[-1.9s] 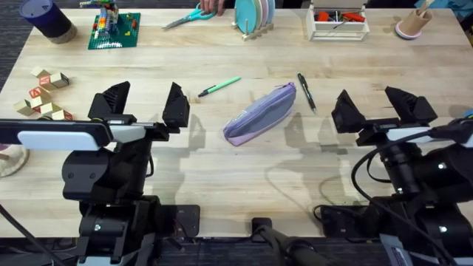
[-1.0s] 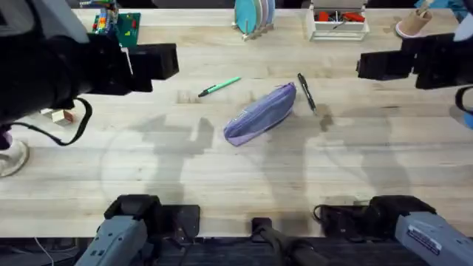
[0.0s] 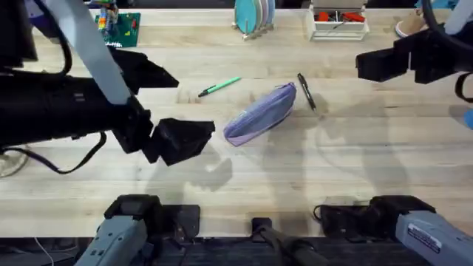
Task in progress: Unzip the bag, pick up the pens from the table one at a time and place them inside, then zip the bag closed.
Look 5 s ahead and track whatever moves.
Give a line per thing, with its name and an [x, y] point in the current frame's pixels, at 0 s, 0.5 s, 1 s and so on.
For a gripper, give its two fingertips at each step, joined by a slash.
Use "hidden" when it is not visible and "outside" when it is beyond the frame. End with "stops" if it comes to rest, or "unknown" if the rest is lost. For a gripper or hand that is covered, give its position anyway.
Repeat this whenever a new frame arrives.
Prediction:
robot's left gripper: [181, 85]/[212, 120] [183, 90]/[211, 129] [194, 110]/[215, 144] [215, 108]/[230, 141] [234, 110]/[245, 139] [240, 121]/[242, 123] stops
robot's right gripper: [365, 58]/[413, 41] [365, 58]/[413, 41] [364, 61]/[412, 44] [364, 61]/[412, 44] [364, 62]/[412, 44] [364, 62]/[412, 44] [355, 63]/[397, 47] [331, 58]/[361, 48] [322, 37]/[351, 39] [318, 29]/[347, 36] [318, 29]/[347, 35]

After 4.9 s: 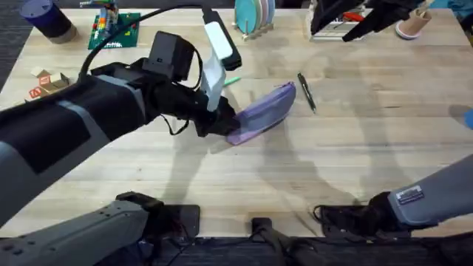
robot's right gripper: [318, 29]/[347, 35] [317, 27]/[347, 37] [310, 28]/[341, 39] [297, 42]/[326, 50] [283, 69]/[310, 74] [273, 79]/[299, 82] [274, 81]/[296, 83] [278, 82]/[294, 84] [290, 83]/[290, 83] [291, 83]/[291, 83] [295, 76]/[295, 76]

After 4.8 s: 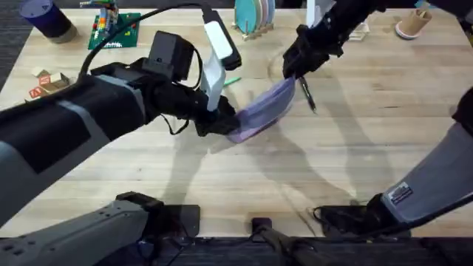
robot's left gripper: [241, 120]/[241, 120] [242, 119]/[242, 119] [241, 120]/[241, 120] [240, 120]/[240, 120] [240, 120]/[240, 120] [239, 120]/[239, 120] [239, 120]/[239, 120] [240, 119]/[240, 119] [240, 120]/[240, 120] [235, 107]/[248, 135] [226, 93]/[241, 127]
robot's right gripper: [291, 75]/[291, 75] [296, 72]/[296, 72] [292, 71]/[292, 71] [269, 81]/[269, 81] [250, 94]/[250, 94] [235, 103]/[235, 103] [231, 109]/[231, 109] [228, 104]/[256, 95] [242, 72]/[272, 64] [250, 67]/[281, 57] [265, 46]/[296, 23]

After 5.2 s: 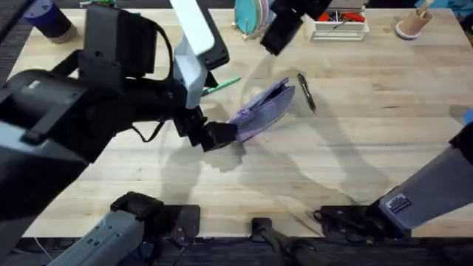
robot's right gripper: [275, 47]/[297, 12] [292, 49]/[293, 4] [288, 46]/[275, 8] [289, 54]/[289, 54] [284, 77]/[284, 77] [275, 95]/[275, 95] [268, 99]/[268, 98] [266, 108]/[265, 106] [275, 122]/[257, 95] [281, 100]/[275, 64] [305, 64]/[330, 47]

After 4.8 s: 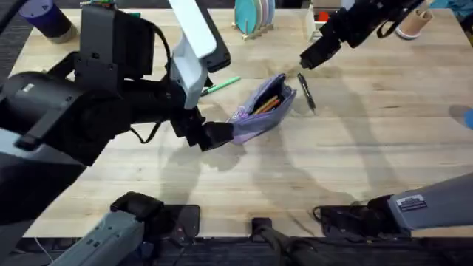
black pen: [307, 92] [307, 92] [307, 92] [307, 92] [307, 92] [309, 82] [313, 66] [316, 49] [308, 50] [296, 54] [289, 61]
robot's right gripper: [305, 62]/[329, 43] [308, 60]/[336, 44] [305, 67]/[334, 56] [296, 83]/[324, 77] [299, 87]/[321, 83] [311, 87]/[312, 87] [315, 77]/[315, 77] [318, 39]/[318, 39] [308, 36]/[308, 36] [299, 41]/[300, 41] [299, 52]/[299, 52]

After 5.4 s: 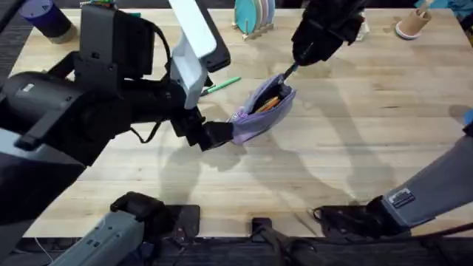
black pen: [290, 70] [289, 88] [272, 96] [265, 103] [264, 103] [263, 104] [262, 104] hidden hidden hidden hidden
robot's left gripper: [215, 85]/[233, 121] [215, 85]/[233, 121] [215, 85]/[233, 121] [215, 86]/[233, 122] [215, 86]/[233, 122] [215, 86]/[233, 122] [216, 83]/[234, 120] [210, 68]/[231, 103] [210, 66]/[232, 92] [206, 61]/[227, 82] [207, 81]/[227, 100]
robot's right gripper: [303, 59]/[303, 59] [302, 80]/[302, 80] [285, 84]/[285, 84] [282, 94]/[282, 94] [277, 95]/[277, 95] [261, 90]/[284, 105] [257, 88]/[287, 107] [263, 81]/[299, 96] [296, 57]/[341, 68] [301, 57]/[348, 67] [301, 57]/[348, 67]

